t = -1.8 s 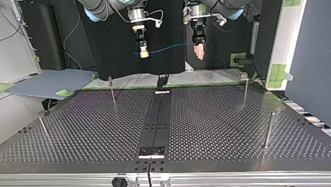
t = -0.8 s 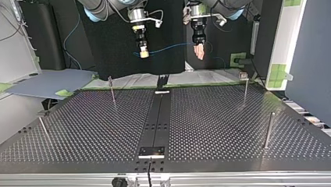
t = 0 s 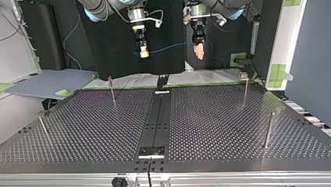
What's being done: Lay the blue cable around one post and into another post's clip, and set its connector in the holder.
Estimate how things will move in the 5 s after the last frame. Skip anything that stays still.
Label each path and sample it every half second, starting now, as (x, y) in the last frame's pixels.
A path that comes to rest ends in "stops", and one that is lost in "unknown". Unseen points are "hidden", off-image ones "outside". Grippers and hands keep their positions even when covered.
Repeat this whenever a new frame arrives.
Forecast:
blue cable: (174, 46) (174, 45) (174, 43) (174, 42) (174, 41) (173, 50) (171, 59) (171, 66) (183, 68) (198, 73) (209, 78)
robot's left gripper: (199, 50) (199, 50) (198, 47) (195, 43) (196, 42) (198, 49) (202, 56) (210, 62) (221, 69) (232, 76) (242, 86)
robot's right gripper: (144, 54) (144, 54) (146, 51) (149, 45) (150, 49) (146, 58) (136, 71) (128, 79) (140, 83) (159, 89) (168, 88)

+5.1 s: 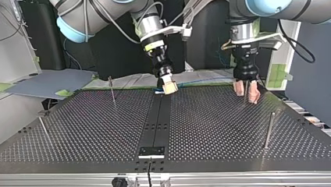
blue cable: (210, 79) (217, 83) (226, 90) (237, 96) (248, 102) (259, 108) (263, 111) (255, 120) (247, 120) (240, 118) (231, 117)
robot's left gripper: (246, 89) (265, 103) (277, 110) (298, 116) (314, 118) outside outside (320, 134) (310, 135) (292, 133) (285, 131)
robot's right gripper: (169, 87) (170, 85) (172, 91) (179, 93) (187, 99) (189, 107) (188, 110) (180, 115) (178, 115) (180, 113) (173, 112)

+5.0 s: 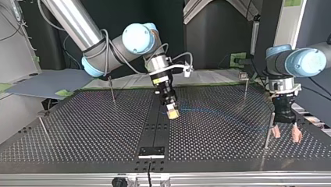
blue cable: (231, 117) (228, 115) (222, 113) (213, 111) (208, 107) (203, 101) (200, 92) (197, 87) (193, 95) (187, 100) (186, 98)
robot's right gripper: (173, 112) (166, 104) (154, 100) (136, 96) (127, 85) (117, 69) (108, 60) (100, 55) (89, 63) (79, 67) (74, 62)

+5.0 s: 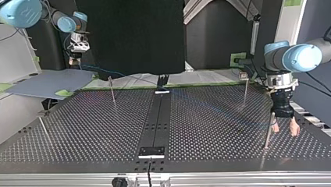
blue cable: (186, 98) (183, 97) (185, 96) (187, 95) (191, 94) (196, 94) (198, 94) (201, 94) (202, 95) stops
robot's left gripper: (283, 125) (283, 125) (283, 125) (282, 125) (280, 125) (279, 125) (280, 125) (276, 125) (271, 124) (270, 119) (269, 115)
robot's right gripper: (74, 62) (64, 55) (57, 53) (66, 61) (80, 71) (95, 75) (90, 67) (88, 60) (90, 61) stops

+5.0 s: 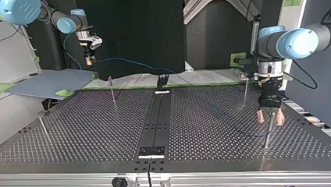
robot's left gripper: (269, 115) (265, 109) (264, 101) (277, 97) (296, 105) (308, 115) (327, 120) (314, 104) (303, 94) (300, 93) (291, 97)

